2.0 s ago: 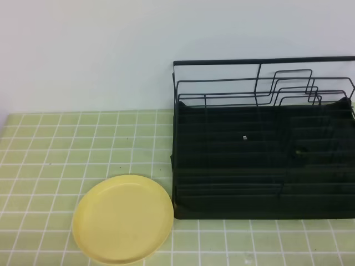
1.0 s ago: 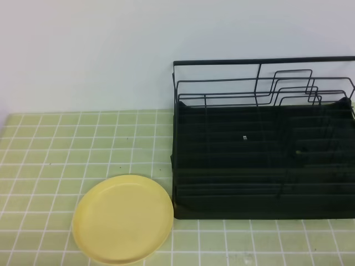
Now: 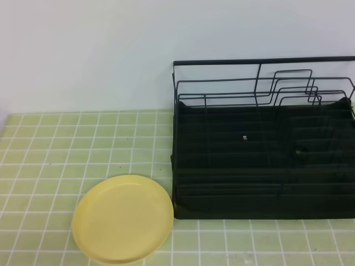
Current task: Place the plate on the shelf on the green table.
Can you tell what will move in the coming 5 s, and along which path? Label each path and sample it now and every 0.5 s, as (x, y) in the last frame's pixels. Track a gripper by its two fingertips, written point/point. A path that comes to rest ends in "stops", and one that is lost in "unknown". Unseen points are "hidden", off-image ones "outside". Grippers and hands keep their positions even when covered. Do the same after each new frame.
yellow plate: (123, 219) (123, 219) (123, 219) (123, 219) (123, 219) (123, 219) (123, 219) (122, 217) (140, 201) (171, 177) (202, 153)
left gripper: outside outside outside (37, 200)/(37, 232) (55, 192)/(54, 221) (73, 185)/(71, 211) (90, 177)/(88, 200) (94, 180)/(87, 202) (106, 167)/(99, 185) (124, 143)/(121, 155) (141, 118)/(143, 124)

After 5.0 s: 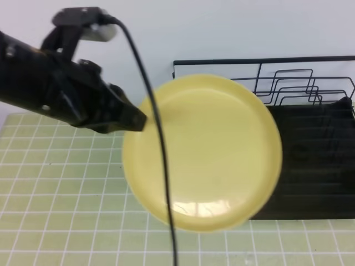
yellow plate: (202, 153) (234, 168) (266, 184) (295, 159) (325, 133) (346, 106) (334, 80) (317, 84) (312, 90) (311, 109) (311, 119)
left gripper: (141, 118)/(143, 124) (170, 128)/(172, 134) (198, 137)/(201, 145) (221, 146)/(218, 154) (244, 155)/(236, 163) (239, 153)/(229, 165) (136, 124)/(133, 153) (105, 146)/(93, 197) (104, 154)/(94, 207) (102, 155)/(93, 208) (103, 158)/(94, 210)
right gripper: outside outside (335, 166)/(338, 172) outside outside outside outside (333, 59)/(335, 47) (322, 65)/(324, 55) (317, 83)/(320, 74) (316, 88)/(318, 79)

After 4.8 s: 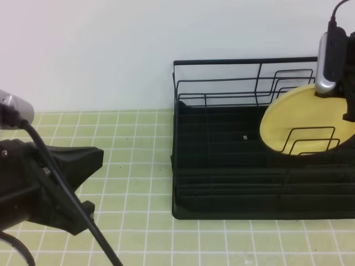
left gripper: (102, 156)/(93, 209) (104, 160)/(95, 211) (106, 164)/(96, 212) (110, 168)/(100, 214) (113, 170)/(104, 216) (113, 170)/(104, 216) (111, 162)/(103, 209) (75, 150)/(70, 208) (24, 150)/(22, 222) outside outside
right gripper: (316, 94)/(318, 85) (316, 79)/(318, 69) (317, 64)/(317, 54) (317, 55)/(316, 44) outside outside outside outside outside outside outside

